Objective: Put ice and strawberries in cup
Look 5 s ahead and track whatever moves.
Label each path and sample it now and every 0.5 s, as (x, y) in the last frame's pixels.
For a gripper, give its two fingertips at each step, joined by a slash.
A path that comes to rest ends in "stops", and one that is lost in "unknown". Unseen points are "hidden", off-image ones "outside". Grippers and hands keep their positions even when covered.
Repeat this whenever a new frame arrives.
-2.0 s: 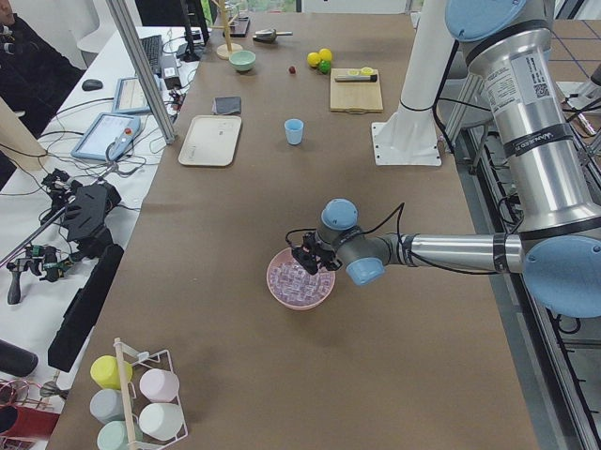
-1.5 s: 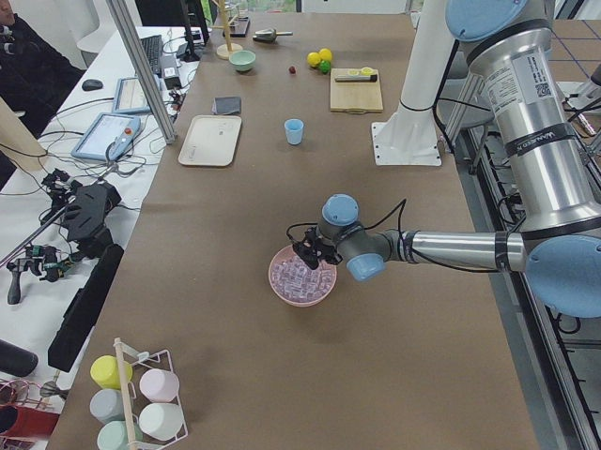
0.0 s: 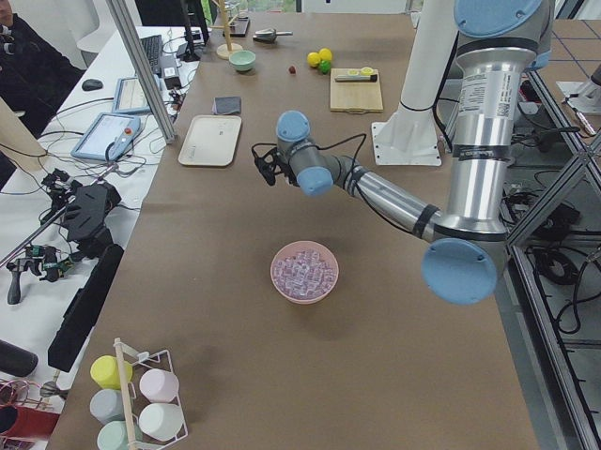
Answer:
clear ice cube: (272, 184) (283, 150) (292, 119) (297, 121) (299, 122) hidden hidden hidden hidden hidden hidden
robot's left gripper: (292, 184)/(288, 178) (288, 132)/(285, 128) (294, 121)/(291, 117) (298, 122)/(296, 118) (301, 125)/(295, 112) (295, 119)/(287, 102) (288, 122)/(283, 104) (286, 126)/(282, 108) (286, 127)/(281, 108) (283, 127)/(279, 109) (261, 159)/(262, 140)
robot's right gripper: (329, 5)/(325, 1) (323, 6)/(319, 2) (311, 11)/(308, 5) (304, 19)/(302, 13) (300, 35)/(297, 28) (293, 50)/(291, 43) (291, 62)/(289, 54) (292, 70)/(289, 61) (293, 73)/(291, 66) (293, 72)/(291, 69) (288, 73)/(288, 70)

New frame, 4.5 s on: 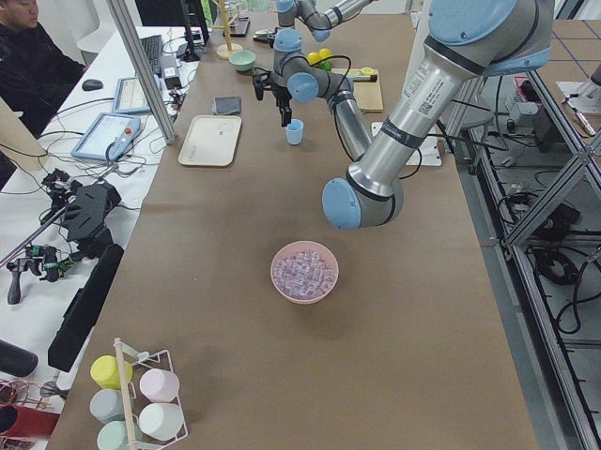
robot's left gripper: (284, 127)/(279, 108) (263, 156)/(263, 137) (253, 192)/(256, 172) (253, 203)/(256, 182) (253, 203)/(256, 182) (253, 202)/(256, 182) (241, 207)/(249, 186) (218, 253)/(233, 230) (207, 315)/(225, 285) (220, 330)/(234, 295) (222, 333)/(237, 298)
robot's right gripper: (293, 72)/(292, 69) (288, 72)/(287, 69) (291, 96)/(292, 92) (292, 112)/(294, 108) (294, 117)/(295, 113) (290, 121)/(293, 113) (283, 93)/(286, 85) (279, 44)/(279, 37) (292, 10)/(288, 3) (302, 5)/outside (303, 3)/outside

